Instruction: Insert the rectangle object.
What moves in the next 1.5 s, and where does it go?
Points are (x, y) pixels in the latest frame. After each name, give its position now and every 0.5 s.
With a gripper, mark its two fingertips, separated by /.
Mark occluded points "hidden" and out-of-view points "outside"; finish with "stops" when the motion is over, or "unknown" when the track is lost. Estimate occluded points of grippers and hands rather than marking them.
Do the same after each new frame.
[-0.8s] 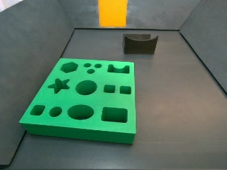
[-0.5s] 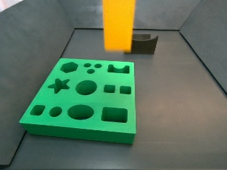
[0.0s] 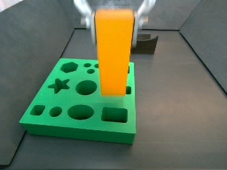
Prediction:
orange rectangular block: (114, 52) (115, 63) (116, 75) (117, 84)
robot gripper: (95, 44)/(134, 46) (96, 56)/(135, 58) (96, 67)/(136, 70) (97, 76)/(137, 79)

